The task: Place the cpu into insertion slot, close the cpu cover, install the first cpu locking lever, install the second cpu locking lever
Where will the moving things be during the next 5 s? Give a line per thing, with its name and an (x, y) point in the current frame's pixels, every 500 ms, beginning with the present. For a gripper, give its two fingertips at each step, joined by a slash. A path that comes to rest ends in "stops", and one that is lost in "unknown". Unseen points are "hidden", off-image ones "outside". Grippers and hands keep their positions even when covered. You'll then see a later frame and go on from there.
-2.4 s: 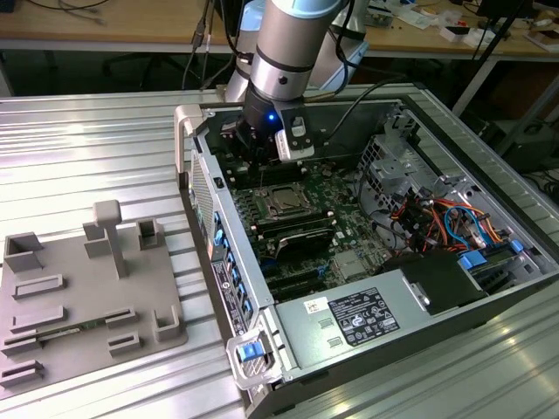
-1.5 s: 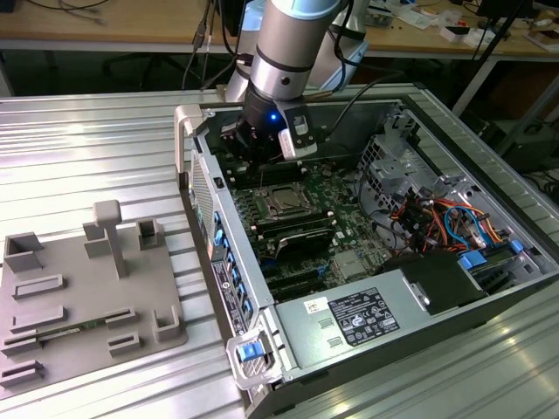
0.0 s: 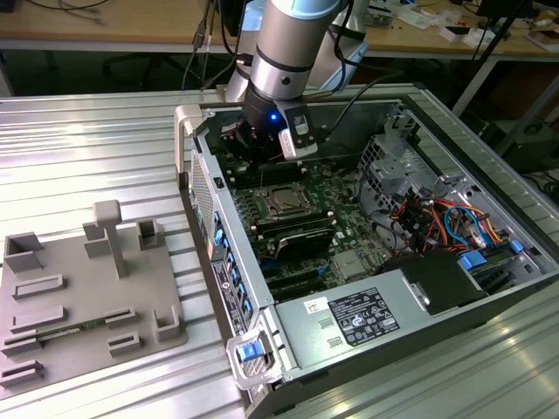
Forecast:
metal cpu locking lever: (261, 180) (261, 180) (262, 180) (263, 179) (275, 177) stops
gripper: (254, 172)/(253, 172) (254, 172)/(253, 172) (257, 171)/(257, 171) (264, 170)/(264, 170) (269, 169)/(269, 169) (272, 170)/(271, 170) (271, 171)/(271, 171) (275, 171)/(275, 171) stops

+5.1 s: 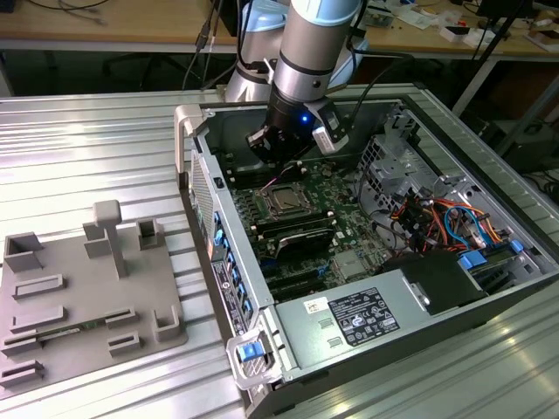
gripper: (277, 171)/(277, 171) (277, 171)/(276, 171) (275, 171)/(275, 171) (274, 171)/(274, 171) (275, 171)/(274, 172) (279, 171)/(278, 172) (279, 171)/(278, 171) (281, 170)/(281, 170) (285, 170)/(285, 170) (288, 171)/(287, 172) (289, 173)/(289, 173)

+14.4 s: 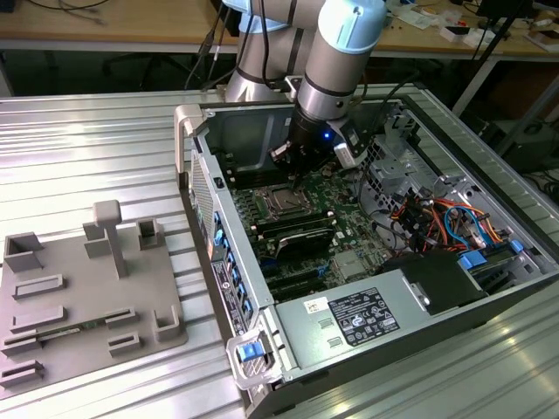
gripper: (296, 181)/(296, 181) (296, 181)/(296, 181) (296, 181)/(296, 181) (300, 181)/(300, 182) (303, 186)/(303, 186) (306, 192)/(306, 192) (309, 193)/(308, 193) (309, 191)/(309, 191) (311, 188)/(311, 188) (314, 194)/(314, 194) (319, 201)/(318, 201)

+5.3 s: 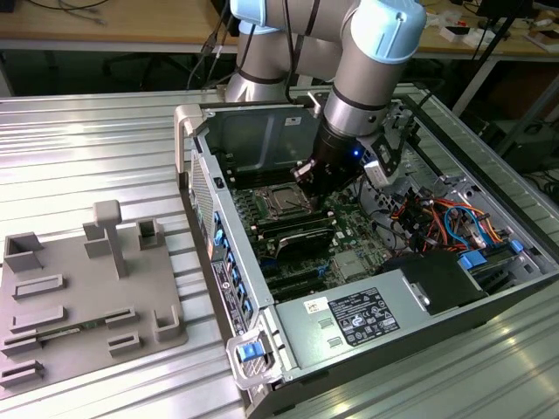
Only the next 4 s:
gripper: (318, 202)/(318, 202) (315, 203)/(314, 203) (311, 204)/(310, 204) (306, 204)/(306, 205) (301, 206)/(300, 206) (296, 209)/(296, 209) (292, 212)/(292, 212) (288, 213)/(287, 213) (282, 214)/(282, 214)

